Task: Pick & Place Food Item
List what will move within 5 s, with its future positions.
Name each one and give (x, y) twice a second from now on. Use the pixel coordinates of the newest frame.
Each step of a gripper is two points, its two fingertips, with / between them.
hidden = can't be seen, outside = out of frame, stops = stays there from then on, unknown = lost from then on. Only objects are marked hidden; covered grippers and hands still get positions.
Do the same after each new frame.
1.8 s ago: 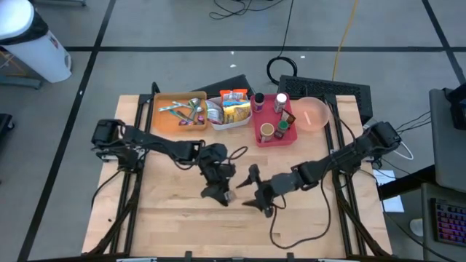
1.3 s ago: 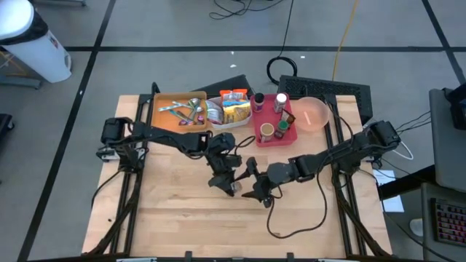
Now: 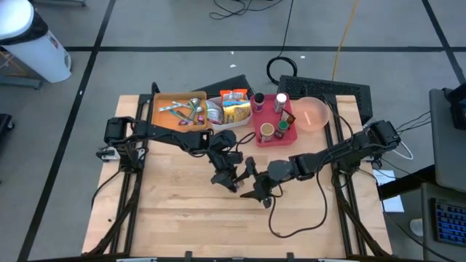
small spice jar with tan lid: (237, 184) (237, 185) (237, 185) (237, 185) (236, 185) (236, 184) (237, 184) (238, 183) (238, 183) (238, 182) (237, 175)
robot's left gripper: (239, 187)/(236, 191) (239, 187)/(236, 191) (238, 188)/(234, 192) (237, 189)/(233, 193) (238, 190)/(234, 194) (235, 188)/(233, 193) (237, 187)/(234, 192) (238, 187)/(235, 192) (238, 187)/(235, 192) (240, 184)/(235, 192) (226, 159)/(219, 169)
robot's right gripper: (241, 197)/(235, 184) (240, 195)/(235, 185) (241, 195)/(237, 186) (242, 193)/(237, 182) (242, 190)/(237, 178) (240, 189)/(235, 177) (239, 192)/(235, 180) (239, 192)/(235, 180) (238, 188)/(235, 180) (239, 188)/(236, 179) (240, 183)/(237, 175)

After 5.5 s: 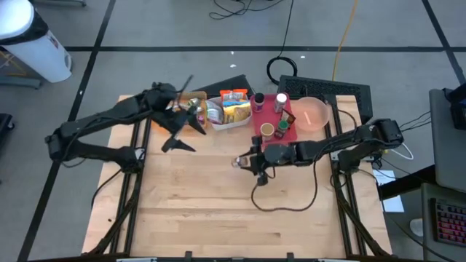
small spice jar with tan lid: (240, 162) (250, 138) (256, 115) (256, 115) (256, 115) (257, 116) (258, 117) stops
robot's left gripper: (207, 135)/(197, 151) (204, 136)/(196, 153) (205, 133)/(199, 150) (205, 134)/(199, 151) (204, 135)/(198, 152) (204, 135)/(198, 152) (204, 136)/(198, 153) (204, 136)/(198, 153) (205, 136)/(200, 152) (207, 136)/(202, 152) (192, 119)/(192, 135)
robot's right gripper: (240, 167)/(239, 159) (250, 142)/(251, 133) (258, 119)/(259, 111) (259, 113)/(260, 106) (260, 118)/(261, 111) (259, 118)/(261, 112) (260, 123)/(263, 117) (259, 121)/(262, 115) (259, 122)/(263, 116) (258, 123)/(263, 115) (262, 118)/(266, 108)

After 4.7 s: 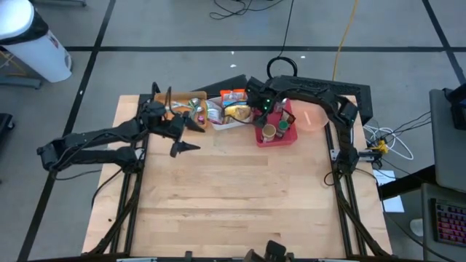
robot's left gripper: (205, 132)/(201, 149) (181, 114)/(182, 132) (172, 113)/(175, 124) (173, 115)/(176, 122) (176, 118)/(178, 125) (174, 116)/(177, 123) (169, 109)/(173, 115) stops
robot's right gripper: (260, 123)/(265, 113) (259, 116)/(263, 105) (265, 124)/(266, 119) (276, 133)/(276, 133) (285, 140)/(285, 140) (288, 139)/(288, 139) (288, 137)/(288, 137) (289, 135)/(289, 135) (289, 135)/(289, 135) (289, 136)/(289, 136) (290, 140)/(290, 140)

